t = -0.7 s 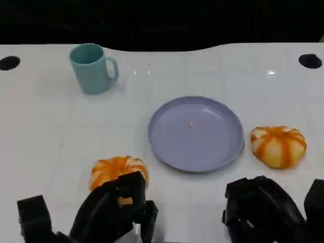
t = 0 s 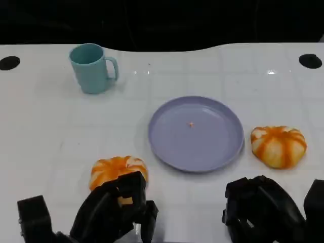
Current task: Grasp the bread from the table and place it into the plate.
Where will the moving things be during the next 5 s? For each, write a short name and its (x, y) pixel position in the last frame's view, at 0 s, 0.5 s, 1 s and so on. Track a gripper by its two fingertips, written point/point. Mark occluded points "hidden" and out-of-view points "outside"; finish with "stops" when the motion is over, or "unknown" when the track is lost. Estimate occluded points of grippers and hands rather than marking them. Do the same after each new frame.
orange-striped bread bun: (119, 180) (119, 180) (119, 180) (119, 180) (119, 180) (119, 180) (119, 180) (119, 179) (118, 172) (116, 163) (116, 153)
left gripper: (155, 210)/(146, 240) (155, 207)/(149, 239) (149, 206)/(150, 214) (142, 207)/(150, 177) (134, 209)/(150, 143) (131, 209)/(145, 147) (129, 209)/(140, 152) (128, 204)/(137, 159) (129, 194)/(136, 157) (130, 183)/(136, 151) (130, 173)/(137, 143)

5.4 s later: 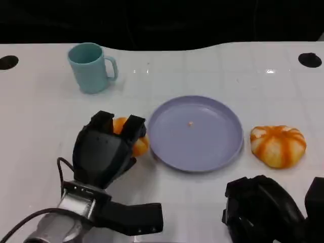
orange-striped bread bun: (119, 139) (125, 119) (146, 114) (171, 114) (191, 127) (202, 141) stops
left gripper: (134, 160)/(143, 131) (139, 142)/(148, 112) (159, 138)/(168, 108) (182, 137)/(193, 108) (195, 144)/(207, 104) (197, 153)/(209, 100) (191, 159)/(203, 100) (178, 175)/(195, 116) (171, 193)/(180, 150) (161, 201)/(160, 191) (149, 204)/(146, 228)

